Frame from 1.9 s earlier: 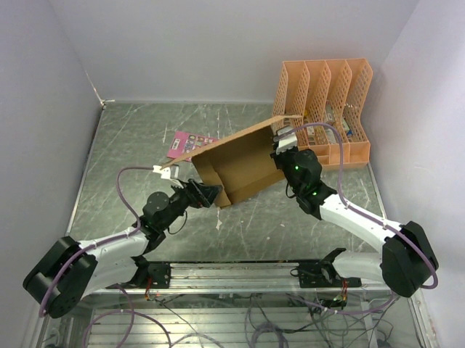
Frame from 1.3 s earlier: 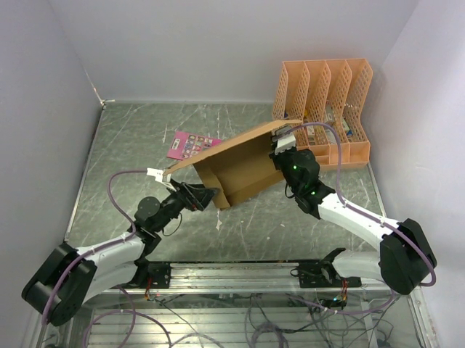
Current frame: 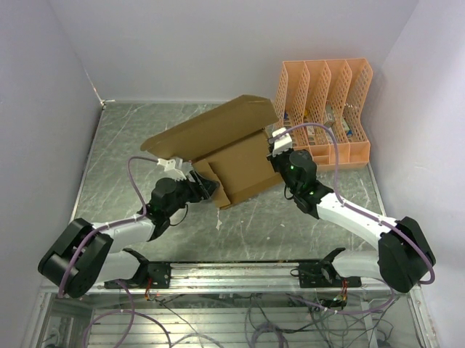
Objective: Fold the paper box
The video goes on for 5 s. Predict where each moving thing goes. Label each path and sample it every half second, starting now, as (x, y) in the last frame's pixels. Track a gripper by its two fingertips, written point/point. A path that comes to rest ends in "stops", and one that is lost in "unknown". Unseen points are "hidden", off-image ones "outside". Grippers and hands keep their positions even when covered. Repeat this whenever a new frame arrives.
brown cardboard box: (225, 149) (220, 141) (219, 141) (218, 141) (217, 138) (218, 138) (219, 141) (220, 143) (223, 150) stops
robot's left gripper: (205, 184)/(218, 182) (206, 185)/(211, 184) (208, 187)/(210, 187) (205, 185)/(205, 185) (197, 189)/(206, 186) (197, 187)/(197, 187) (192, 188)/(202, 186) (196, 190)/(196, 190) (198, 191)/(200, 191) (194, 193)/(201, 193) (199, 192)/(199, 192)
robot's right gripper: (272, 146)/(273, 146) (270, 148)/(271, 147) (269, 148)/(270, 148) (268, 151)/(269, 150) (264, 155)/(265, 155) (264, 157)/(265, 157) (262, 158)/(263, 158) (262, 162)/(263, 162) (265, 172)/(266, 171) stops

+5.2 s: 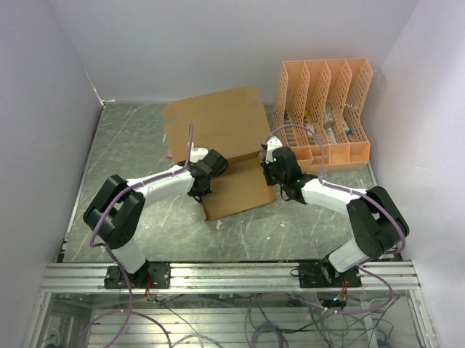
brown cardboard box: (224, 153) (223, 155) (221, 157) (218, 157) (217, 161) (219, 167) stops
robot's left gripper: (198, 193)/(198, 193) (195, 196)/(200, 196) (195, 194)/(206, 194) (192, 196)/(208, 196) (194, 200)/(202, 200) (197, 202)/(197, 202) (191, 204)/(198, 204) (194, 199)/(201, 200) (196, 200)/(196, 200) (191, 198)/(194, 198) (190, 198)/(200, 199)
robot's right gripper: (264, 172)/(265, 172) (262, 175)/(263, 175) (261, 174)/(262, 174) (258, 174)/(259, 173) (258, 175)/(259, 174) (260, 179)/(261, 178) (257, 178)/(259, 177) (255, 177)/(259, 174) (256, 173)/(257, 172) (252, 185)/(258, 179) (253, 188)/(261, 180)

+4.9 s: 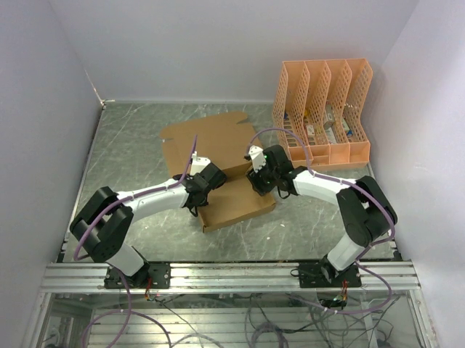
brown cardboard box: (221, 169) (220, 171) (219, 170) (222, 170) (224, 170) (227, 171) (229, 174) (230, 173) (233, 176) stops
robot's left gripper: (191, 198)/(198, 199) (191, 197)/(199, 198) (195, 199)/(195, 199) (194, 196)/(195, 196) (197, 197)/(197, 197) (199, 195)/(199, 195) (200, 200)/(200, 200) (203, 201)/(203, 201) stops
robot's right gripper: (254, 188)/(261, 181) (254, 186)/(260, 181) (259, 182)/(260, 181) (257, 190)/(263, 184) (264, 188)/(265, 187) (266, 194)/(271, 188) (270, 194)/(271, 193) (270, 195)/(275, 190) (271, 195)/(279, 187) (270, 199)/(278, 191) (275, 194)/(276, 193)

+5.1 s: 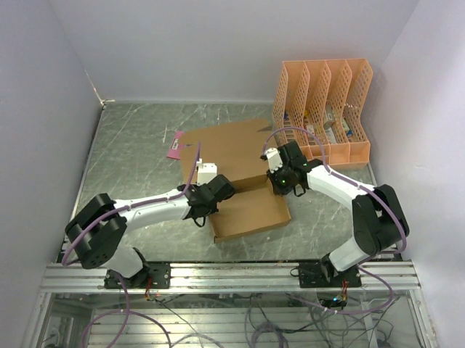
brown cardboard box: (235, 178) (231, 176) (235, 179) (240, 185) (245, 194) (244, 196) (233, 182) (227, 169) (232, 164) (233, 163) (235, 162)
robot's left gripper: (205, 203)/(208, 203) (203, 203)/(216, 203) (210, 211)/(224, 209) (216, 213)/(217, 213) (216, 216)/(216, 216) (213, 217)/(213, 217) (203, 203)/(203, 203) (199, 192)/(199, 192) (202, 185)/(202, 185) (204, 182)/(204, 182) (206, 184)/(206, 184)
robot's right gripper: (275, 193)/(276, 192) (274, 183)/(275, 183) (277, 181)/(278, 180) (279, 187)/(282, 185) (280, 199)/(285, 194) (284, 207)/(285, 204) (265, 175)/(266, 174) (257, 179)/(264, 170) (266, 188)/(276, 178) (275, 185)/(280, 180) (278, 185)/(280, 183)

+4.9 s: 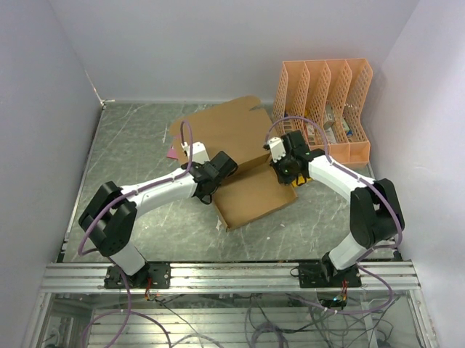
brown cardboard box: (235, 161) (236, 165) (237, 169) (237, 171) (238, 174) (240, 177) (239, 178) (238, 180) (241, 183) (245, 186) (245, 186)
robot's left gripper: (205, 183)/(205, 183) (207, 187)/(207, 187) (207, 189)/(207, 189) (209, 190)/(209, 190) (209, 190)/(209, 190) (207, 191)/(215, 188) (211, 197)/(223, 194) (213, 213)/(225, 211) (218, 222)/(218, 222) (213, 222)/(218, 221) (213, 220)/(220, 220)
robot's right gripper: (279, 181)/(280, 181) (276, 188)/(281, 184) (278, 186)/(279, 184) (279, 188)/(282, 186) (279, 189)/(284, 185) (277, 190)/(282, 186) (277, 194)/(282, 190) stops

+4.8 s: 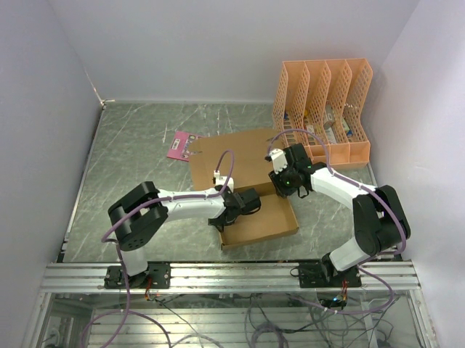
brown cardboard box: (245, 186) (246, 186) (245, 186) (243, 180) (240, 172) (238, 169) (236, 168) (236, 169) (235, 170) (235, 171) (239, 173)
robot's left gripper: (213, 220)/(220, 220) (215, 220)/(218, 220) (214, 220)/(214, 220) (213, 211)/(213, 211) (215, 207)/(215, 207) (216, 205)/(216, 205) (216, 206)/(216, 206) (213, 206)/(218, 205) (211, 206)/(220, 204) (213, 204)/(222, 202) (214, 208)/(214, 208)
robot's right gripper: (277, 193)/(282, 190) (277, 194)/(282, 191) (278, 201)/(284, 194) (279, 205)/(286, 198) (282, 190)/(283, 189) (281, 186)/(284, 184) (280, 183)/(284, 180) (279, 186)/(285, 180) (276, 187)/(283, 181) stops

